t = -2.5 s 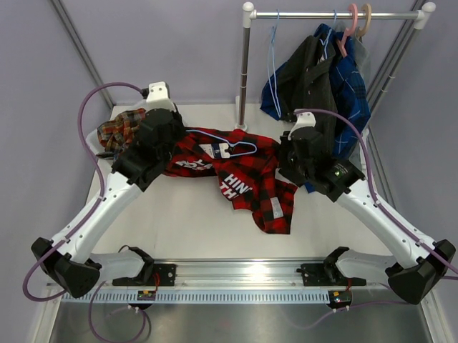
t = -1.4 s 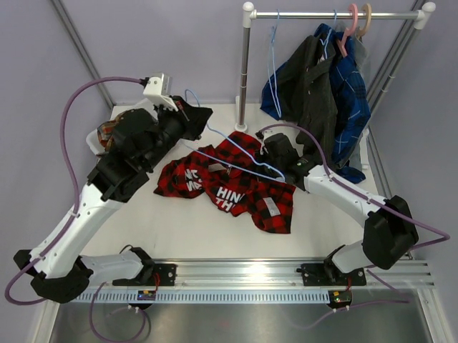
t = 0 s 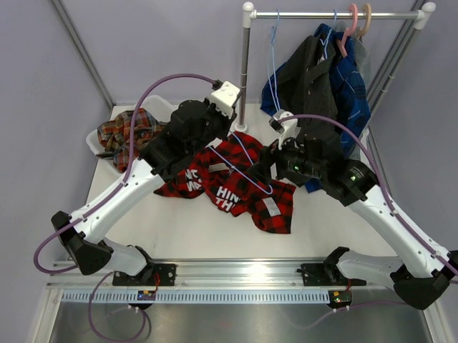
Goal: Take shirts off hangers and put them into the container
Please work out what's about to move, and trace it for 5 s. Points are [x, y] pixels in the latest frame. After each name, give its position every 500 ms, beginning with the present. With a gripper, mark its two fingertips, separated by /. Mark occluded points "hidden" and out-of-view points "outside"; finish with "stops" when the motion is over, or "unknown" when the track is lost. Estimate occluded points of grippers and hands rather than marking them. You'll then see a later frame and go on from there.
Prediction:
light blue wire hanger: [239, 157] [244, 157] [254, 158] [276, 161] [295, 156] [302, 115] [304, 74] [300, 60] [298, 64] stops
robot's left gripper: [235, 114]/[236, 115] [240, 116]/[241, 116] [217, 117]/[242, 133] [178, 147]/[206, 155] [170, 157]/[199, 163] [169, 165]/[197, 172] [169, 169]/[196, 176] [169, 169]/[196, 176] [169, 169]/[197, 176] [183, 174]/[208, 181] [216, 178]/[240, 184]
robot's right gripper: [248, 171]/[262, 157] [244, 159]/[244, 159] [256, 156]/[256, 156] [279, 179]/[279, 179] [297, 175]/[297, 175] [303, 126]/[303, 126] [304, 85]/[304, 85] [299, 66]/[299, 66] [297, 76]/[297, 76] [287, 88]/[313, 87] [315, 127]/[345, 125]

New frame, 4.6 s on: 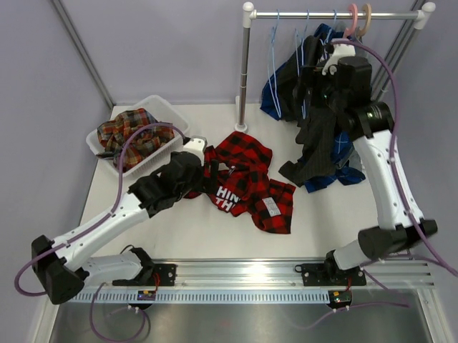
red and black plaid shirt: [233, 182] [233, 182] [234, 181] [215, 154] [178, 115] [132, 115] [143, 147] [141, 149] [140, 152] [134, 146] [134, 146]
robot's left gripper: [191, 174]/[216, 180] [219, 179]/[243, 184] [227, 185]/[237, 187] [223, 168]/[223, 168] [140, 56]/[140, 56] [118, 53]/[118, 53] [147, 128]/[147, 128] [140, 134]/[156, 128] [122, 118]/[148, 105] [154, 187]/[177, 178] [159, 187]/[173, 181]
robot's right gripper: [294, 91]/[323, 90] [313, 140]/[342, 138] [300, 156]/[325, 152] [301, 160]/[325, 155] [300, 162]/[325, 156] [297, 163]/[321, 158] stops

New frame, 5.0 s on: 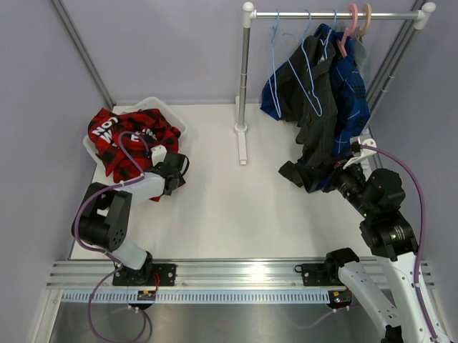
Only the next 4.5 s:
red and black plaid shirt: [134, 146] [134, 145] [133, 135] stops
robot's left gripper: [161, 186]/[172, 181] [168, 181]/[168, 181] [155, 124]/[155, 124] [132, 108]/[132, 108] [143, 134]/[143, 134] [141, 132]/[150, 128] [115, 101]/[140, 92] [91, 136]/[124, 130] [100, 172]/[133, 174] [97, 182]/[130, 183]
robot's right gripper: [296, 166]/[319, 159] [297, 166]/[320, 159] [297, 166]/[320, 159] [297, 166]/[320, 159] [295, 166]/[318, 159] [296, 165]/[319, 159] [298, 166]/[322, 160] [316, 165]/[342, 160] [354, 172]/[385, 171] [363, 179]/[395, 179]

